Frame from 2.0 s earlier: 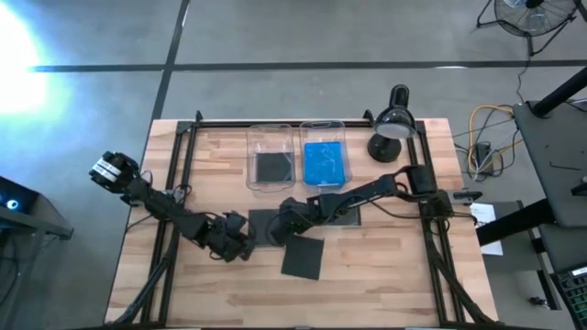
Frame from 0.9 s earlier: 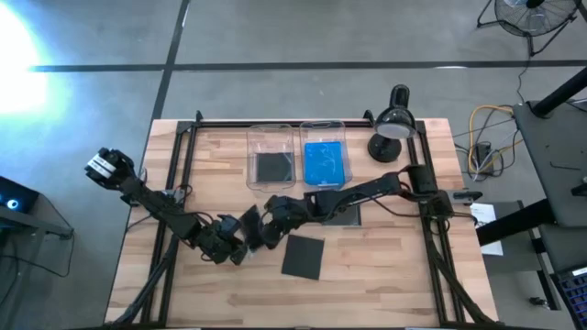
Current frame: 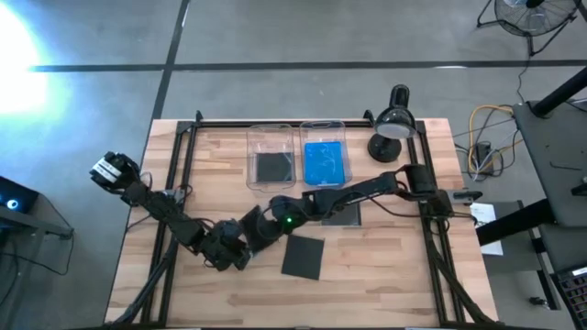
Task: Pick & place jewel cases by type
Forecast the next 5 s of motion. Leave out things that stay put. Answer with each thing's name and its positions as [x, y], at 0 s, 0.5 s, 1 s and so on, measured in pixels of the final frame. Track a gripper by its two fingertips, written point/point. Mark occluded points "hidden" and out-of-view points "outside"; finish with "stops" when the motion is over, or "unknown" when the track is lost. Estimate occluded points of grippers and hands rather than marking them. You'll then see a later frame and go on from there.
black jewel case: [259, 229] [264, 196] [269, 170] stops
robot's left gripper: [247, 246]/[251, 250] [237, 258]/[241, 263] [240, 253]/[243, 257] [240, 252]/[243, 257] [252, 244]/[255, 248] [272, 245]/[275, 250] [282, 262]/[285, 267] [279, 264]/[282, 270] [273, 264]/[276, 270] [277, 266]/[280, 271] [281, 264]/[284, 270]
robot's right gripper: [266, 236]/[266, 236] [271, 179]/[271, 179] [269, 175]/[270, 175] [271, 159]/[277, 157] [320, 227]/[326, 220] [321, 271]/[328, 268] [320, 257]/[329, 257] [305, 253]/[313, 251] [286, 260]/[294, 255] [304, 256]/[314, 250] [304, 257]/[314, 253]

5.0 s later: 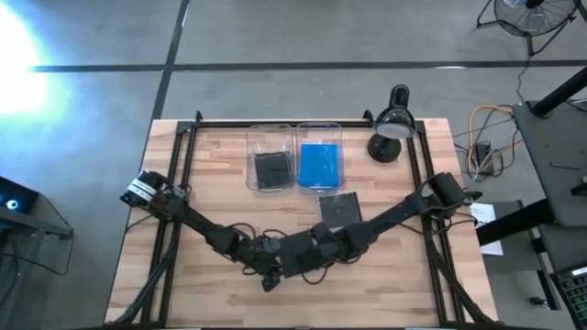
black jewel case: [299, 253] [288, 250] [284, 250] [280, 250] [278, 165] [272, 171] stops
black jewel case with clear lid: [340, 211] [340, 211] [340, 211] [340, 211] [340, 211] [340, 211] [340, 211] [340, 211] [340, 211] [333, 212] [324, 234]
robot's left gripper: [281, 264]/[284, 270] [271, 264]/[274, 270] [273, 264]/[275, 270] [271, 267]/[274, 273] [237, 254]/[241, 257] [239, 253]/[244, 257] [239, 249]/[244, 253] [246, 244]/[250, 249] [252, 245]/[257, 249] stops
robot's right gripper: [304, 257]/[314, 253] [294, 259]/[301, 253] [287, 265]/[295, 261] [289, 261]/[289, 261] [284, 178]/[284, 178] [269, 172]/[275, 173] [301, 185]/[311, 178] [358, 226]/[369, 221] [357, 213]/[367, 214] [341, 218]/[349, 218] [321, 264]/[326, 262]

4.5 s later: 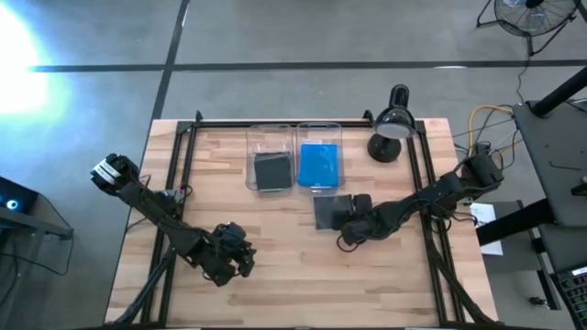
black jewel case with clear lid: [333, 212] [324, 234] [315, 256] [313, 253] [305, 254] [295, 260] [293, 257] [292, 255] [291, 254] [284, 252] [290, 253]
robot's left gripper: [252, 245]/[257, 250] [254, 241]/[259, 246] [279, 246]/[283, 251] [290, 260]/[293, 266] [283, 261]/[286, 267] [272, 263]/[276, 269] [272, 263]/[276, 269] [272, 265]/[275, 271] stops
robot's right gripper: [341, 218]/[349, 218] [321, 264]/[326, 262] [338, 263]/[345, 263] [328, 262]/[340, 263] [313, 257]/[324, 256] [302, 262]/[311, 259] [301, 262]/[309, 256] [317, 256]/[328, 253] [308, 259]/[318, 254] [294, 255]/[301, 248] [287, 275]/[293, 268]

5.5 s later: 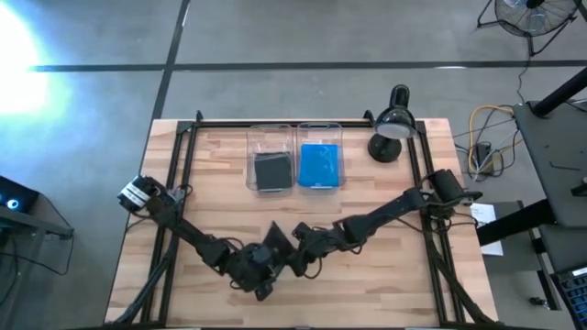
black jewel case with clear lid: [278, 247] [273, 193] [272, 158] [272, 161] [271, 169] stops
robot's left gripper: [268, 273]/[271, 279] [253, 272]/[257, 277] [256, 269]/[261, 273] [257, 266]/[262, 270] [274, 262]/[276, 268] [256, 210]/[254, 217] [227, 194]/[222, 200] [232, 209]/[231, 215] [231, 206]/[228, 211] [231, 196]/[229, 201] [232, 196]/[230, 202]
robot's right gripper: [283, 264]/[285, 261] [282, 222]/[283, 221] [275, 177]/[281, 177] [300, 227]/[306, 219] [325, 243]/[328, 233] [389, 187]/[387, 179] [390, 199]/[385, 193] [373, 212]/[372, 205] [369, 213]/[368, 205] [365, 192]/[367, 186] [365, 192]/[367, 186]

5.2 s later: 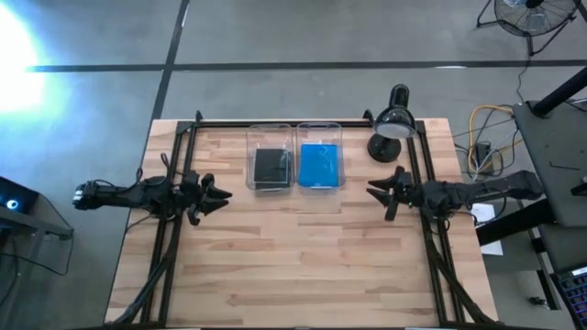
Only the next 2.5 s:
robot's right gripper: [366, 189]/[368, 184] [378, 207]/[376, 198] [373, 200]/[372, 192] stops

